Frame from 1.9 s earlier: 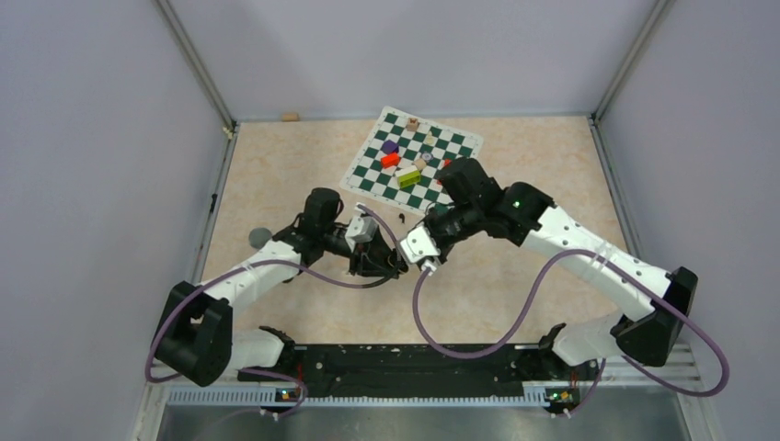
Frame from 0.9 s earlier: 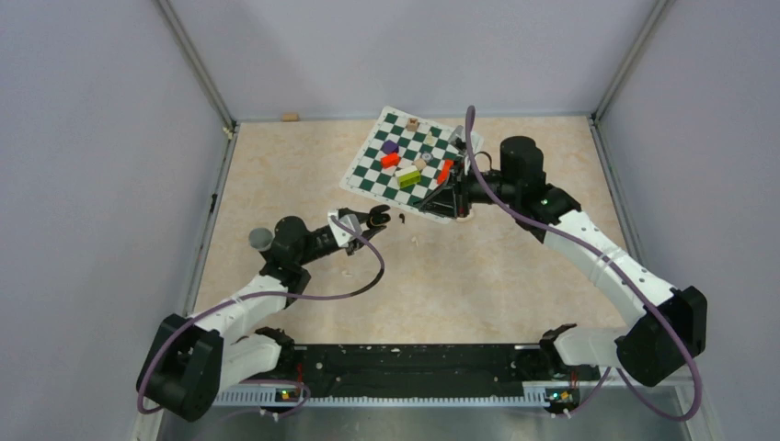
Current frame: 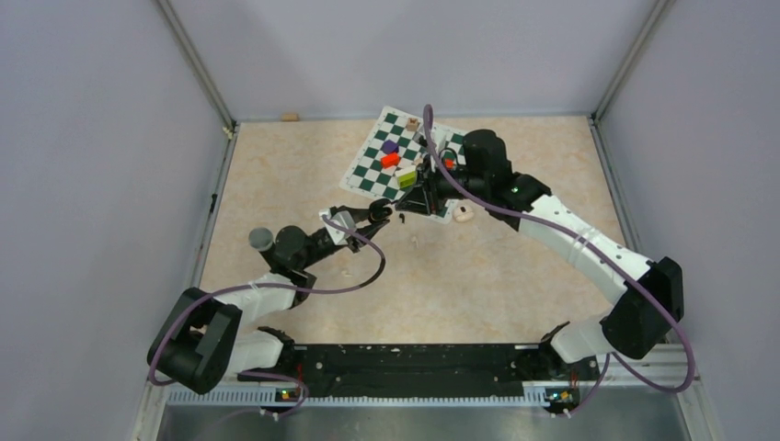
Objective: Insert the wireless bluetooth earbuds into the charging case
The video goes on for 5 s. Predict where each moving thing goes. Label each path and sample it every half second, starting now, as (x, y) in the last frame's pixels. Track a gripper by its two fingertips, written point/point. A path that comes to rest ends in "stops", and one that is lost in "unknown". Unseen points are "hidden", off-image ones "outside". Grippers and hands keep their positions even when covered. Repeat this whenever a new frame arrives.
black charging case: (380, 211) (379, 211) (379, 211) (379, 211) (380, 212) (383, 218) (387, 229) stops
robot's left gripper: (385, 210)/(390, 219) (385, 210)/(390, 219) (385, 211)/(390, 219) (385, 210)/(389, 219) (385, 211)/(390, 220) (388, 217)/(392, 226) (394, 232)/(395, 242) stops
robot's right gripper: (396, 205)/(398, 202) (392, 211)/(394, 208) (391, 213)/(394, 210) (388, 212)/(391, 209) (379, 221)/(391, 202) (396, 216)/(406, 193) (413, 231)/(421, 203) (404, 239)/(413, 199) (400, 241)/(409, 201) (394, 239)/(404, 201) (389, 232)/(397, 191)

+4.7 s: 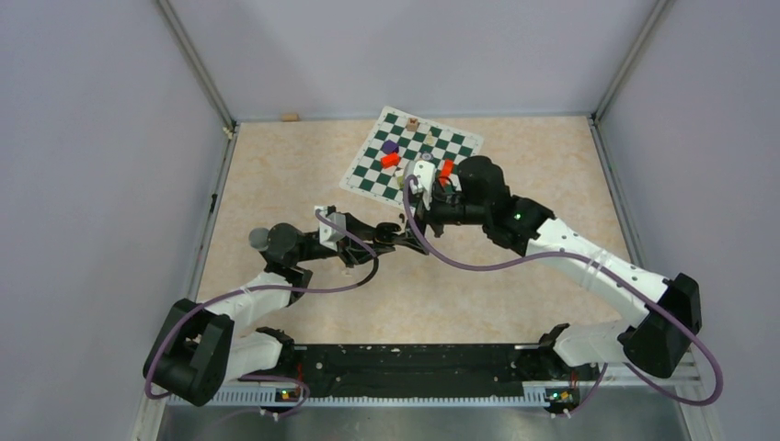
black charging case: (389, 233) (383, 227) (377, 222) (373, 220) (373, 219) (373, 219) (373, 219) (374, 215) (375, 203) stops
second black earbud: (402, 218) (402, 218) (402, 218) (402, 218) (402, 218) (402, 218) (401, 220) (402, 220) hidden hidden (445, 258)
robot's left gripper: (394, 237)/(395, 247) (394, 235)/(395, 246) (381, 224)/(384, 234) (380, 222)/(382, 232) (379, 221)/(381, 231) (379, 222)/(381, 232) (379, 223)/(381, 233) (379, 222)/(381, 231) (382, 207)/(384, 217) stops
robot's right gripper: (393, 239)/(402, 201) (394, 225)/(403, 183) (401, 201)/(418, 175) (393, 208)/(406, 198) (400, 218)/(406, 214) (396, 214)/(402, 211) (399, 219)/(401, 218) (404, 205)/(406, 203) (424, 193)/(426, 189) (436, 233)/(437, 230) (443, 254)/(445, 252)

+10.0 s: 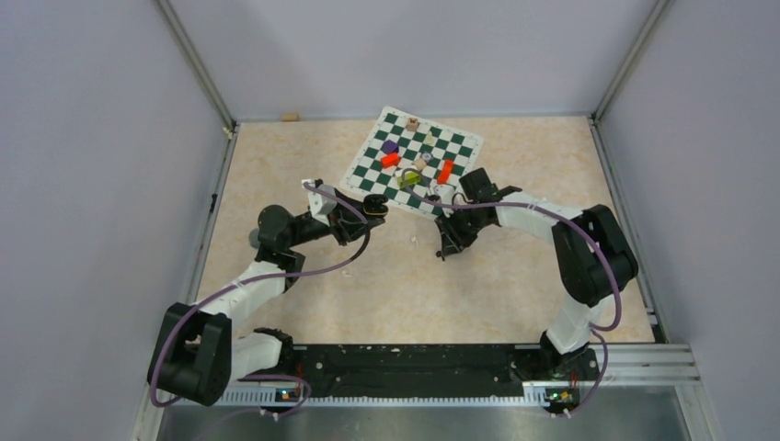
robot's right gripper: (444, 253)/(448, 248) (443, 253)/(448, 249) (443, 253)/(448, 249) (444, 249)/(449, 246) (449, 235)/(453, 230) (441, 250)/(446, 245) (435, 249)/(440, 245) (431, 257)/(435, 252) (434, 256)/(439, 251) (437, 253)/(443, 245) (422, 229)/(437, 202)

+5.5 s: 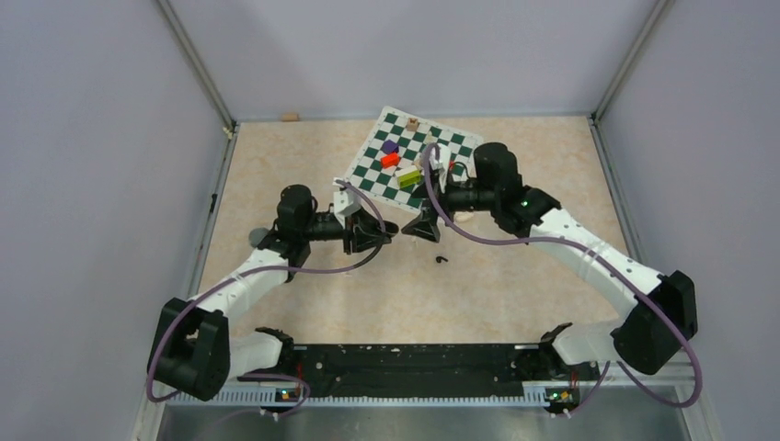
black charging case: (388, 229) (390, 231) (392, 232) (391, 231) (377, 228) (364, 225) (361, 235) stops
robot's left gripper: (391, 231)/(392, 239) (395, 237)/(396, 246) (396, 238)/(397, 247) (396, 239)/(397, 247) (395, 238)/(395, 247) (366, 231)/(367, 240) (361, 243)/(363, 252) stops
robot's right gripper: (402, 229)/(412, 195) (394, 230)/(403, 199) (392, 239)/(402, 207) (400, 224)/(415, 190) (403, 216)/(419, 179) (424, 243)/(440, 214) (436, 259)/(448, 237) (435, 259)/(446, 236) (441, 263)/(452, 240) (443, 259)/(453, 235) (444, 255)/(454, 232)

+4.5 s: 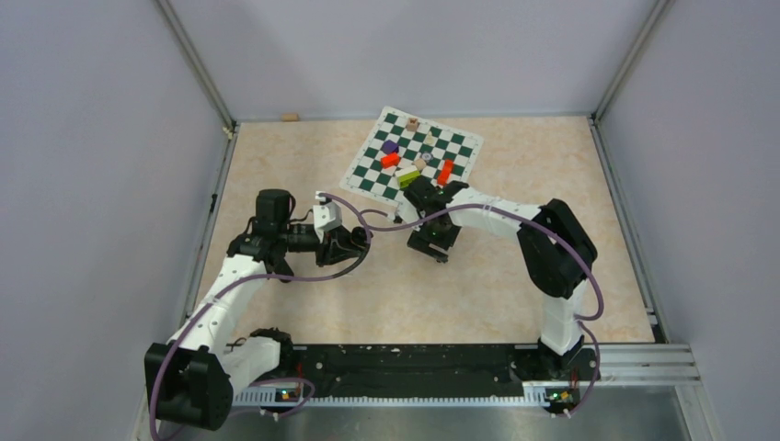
robot's right gripper: (443, 259)/(454, 235) (444, 255)/(455, 231) (448, 248)/(459, 225) (440, 236)/(447, 212) (435, 251)/(434, 229) (435, 256)/(432, 235) (436, 254)/(434, 239) (434, 248)/(434, 243) (430, 238)/(430, 225) (420, 230)/(430, 195) (380, 239)/(386, 206)

